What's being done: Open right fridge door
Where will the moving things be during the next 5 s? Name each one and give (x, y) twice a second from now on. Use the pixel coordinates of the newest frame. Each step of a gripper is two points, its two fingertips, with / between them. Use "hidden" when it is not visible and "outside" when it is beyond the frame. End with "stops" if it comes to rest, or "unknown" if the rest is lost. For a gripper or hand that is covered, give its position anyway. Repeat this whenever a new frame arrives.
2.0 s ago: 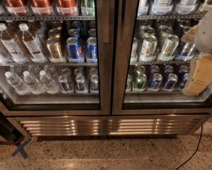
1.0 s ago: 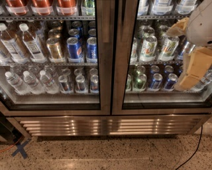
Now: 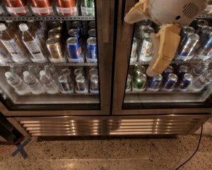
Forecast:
robot gripper with tan fingers: (126, 20)/(148, 74) (133, 19)/(145, 69) (138, 19)/(147, 69) (145, 17)/(151, 68) (150, 11)/(153, 62) (147, 5)/(151, 53) (144, 1)/(148, 45) (135, 3)/(141, 45) (124, 7)/(134, 48) (123, 7)/(133, 48) (123, 8)/(130, 46)

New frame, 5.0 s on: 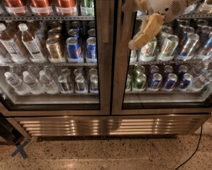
robot gripper with tan fingers: (123, 8)/(130, 46) (122, 10)/(123, 36) (122, 12)/(123, 26) (122, 14)/(124, 24) (122, 14)/(125, 22) (122, 14)/(125, 22) (122, 14)/(125, 21) (122, 14)/(125, 20) (122, 14)/(125, 20) (122, 14)/(125, 19) (122, 14)/(125, 17)

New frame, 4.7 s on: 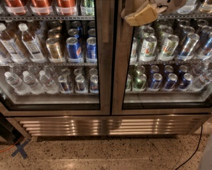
robot gripper with tan fingers: (122, 14)/(125, 19) (122, 13)/(124, 17) (121, 12)/(124, 15) (121, 12)/(123, 14) (120, 13)/(123, 15) (121, 12)/(122, 16) (123, 11)/(121, 15) (121, 7)/(123, 13) (121, 6)/(123, 12) (121, 6)/(123, 11) (121, 5)/(124, 10)

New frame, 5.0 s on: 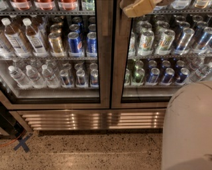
robot gripper with tan fingers: (121, 5)/(124, 10) (123, 6)/(123, 10) (125, 6)/(123, 10) (125, 6)/(123, 10) (125, 6)/(123, 10) (122, 8)/(123, 12) (122, 9)/(124, 12) (124, 8)/(126, 12) (126, 8)/(128, 12) (132, 10)/(135, 15) (135, 10)/(138, 15)

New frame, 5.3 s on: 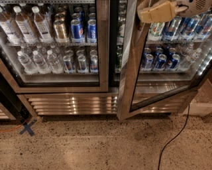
steel-framed glass fridge door: (166, 52) (165, 50) (166, 50) (166, 47) (165, 45) (166, 45) (166, 45) stops
robot gripper with tan fingers: (138, 10)/(141, 16) (142, 6)/(139, 15) (142, 4)/(140, 13) (149, 4)/(148, 12) (150, 4)/(149, 11) (153, 2)/(152, 10) (156, 2)/(155, 9) (159, 1)/(159, 8) (162, 1)/(163, 7) (162, 1)/(164, 8) (162, 1)/(168, 16)

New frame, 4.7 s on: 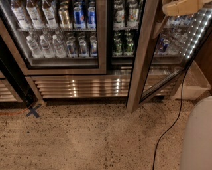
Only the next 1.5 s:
robot gripper with tan fingers: (162, 1)/(163, 10) (162, 1)/(170, 20) outside outside

